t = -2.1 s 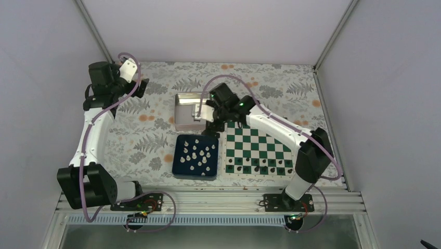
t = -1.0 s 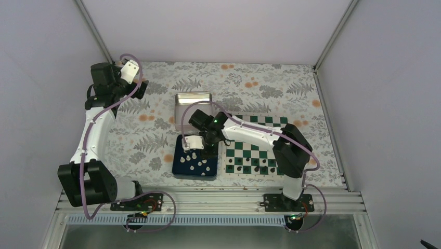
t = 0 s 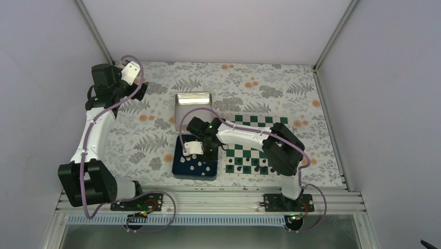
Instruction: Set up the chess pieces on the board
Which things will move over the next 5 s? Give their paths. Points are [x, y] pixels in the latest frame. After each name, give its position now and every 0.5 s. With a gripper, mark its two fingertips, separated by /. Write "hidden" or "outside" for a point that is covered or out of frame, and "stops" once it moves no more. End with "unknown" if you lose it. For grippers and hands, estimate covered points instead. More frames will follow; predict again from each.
robot's right gripper: [204, 161]/[203, 158] [201, 147]/[201, 145] [250, 103]/[251, 102] [254, 115]/[255, 114] [255, 116]/[255, 115] [253, 118]/[256, 113] [231, 114]/[234, 104] [205, 144]/[204, 135] [202, 154]/[202, 146] [202, 155]/[202, 152] [203, 139]/[203, 138]

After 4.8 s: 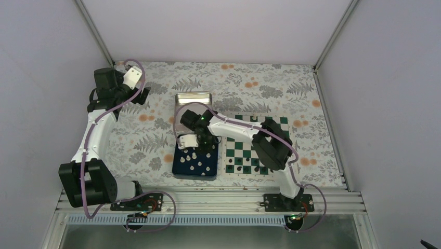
robot's right gripper: [201, 151]/[201, 150] [233, 107]/[234, 106] [243, 113]/[244, 113] [247, 116]/[247, 115] [247, 117]/[247, 117] [245, 116]/[247, 111] [201, 139]/[201, 131] [196, 155]/[195, 148] [194, 159]/[192, 152] [194, 159]/[192, 152] [194, 155]/[193, 154]

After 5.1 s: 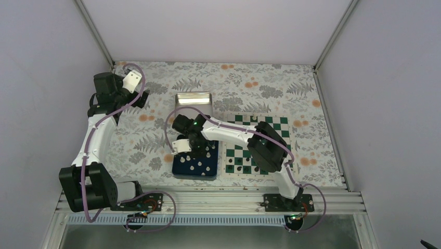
robot's right gripper: [194, 155]/[194, 154] [219, 111]/[220, 109] [271, 105]/[272, 104] [271, 116]/[271, 116] [273, 120]/[273, 119] [271, 116]/[272, 115] [270, 117]/[270, 116] [261, 115]/[262, 115] [261, 116]/[261, 116] [259, 117]/[263, 112] [225, 105]/[227, 96]

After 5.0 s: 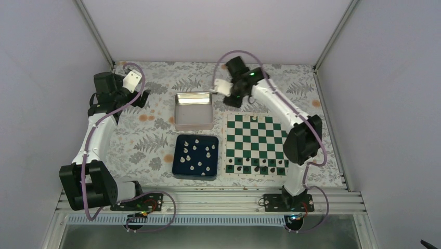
white chess pawn: [194, 148] [194, 148] hidden hidden hidden hidden hidden hidden hidden hidden [230, 125]
robot's right gripper: [226, 105]/[228, 96] [196, 141]/[195, 133] [195, 149]/[194, 142] [194, 151]/[193, 146] [194, 148]/[194, 148] [215, 111]/[215, 110] [230, 114]/[230, 114] [230, 122]/[231, 121] [230, 123]/[230, 123] [230, 124]/[230, 122] [224, 122]/[225, 116]

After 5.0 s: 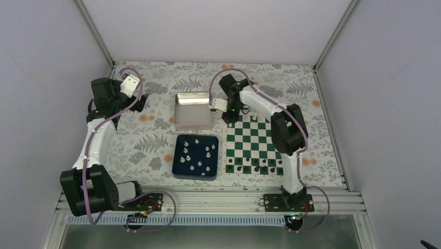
robot's right gripper: [226, 123]/[228, 117] [193, 146]/[192, 139] [191, 159]/[190, 153] [191, 161]/[190, 154] [189, 161]/[189, 155] [188, 158]/[188, 157] [210, 117]/[210, 116] [261, 104]/[262, 103] [283, 113]/[283, 113] [287, 118]/[287, 118] [285, 120]/[286, 119]

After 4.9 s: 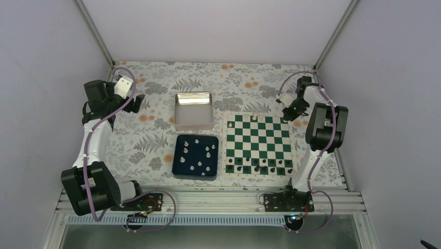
white chess piece: [208, 155] [208, 155] [208, 155] [208, 155] hidden hidden hidden hidden hidden [231, 117] [231, 117]
robot's right gripper: [286, 119]/[287, 119] [284, 120]/[287, 118] [262, 106]/[267, 100] [211, 143]/[211, 136] [210, 156]/[210, 149] [208, 158]/[208, 153] [207, 151]/[207, 150] [230, 109]/[230, 108] [229, 117]/[230, 116] [231, 113]/[232, 112] [232, 114]/[232, 113]

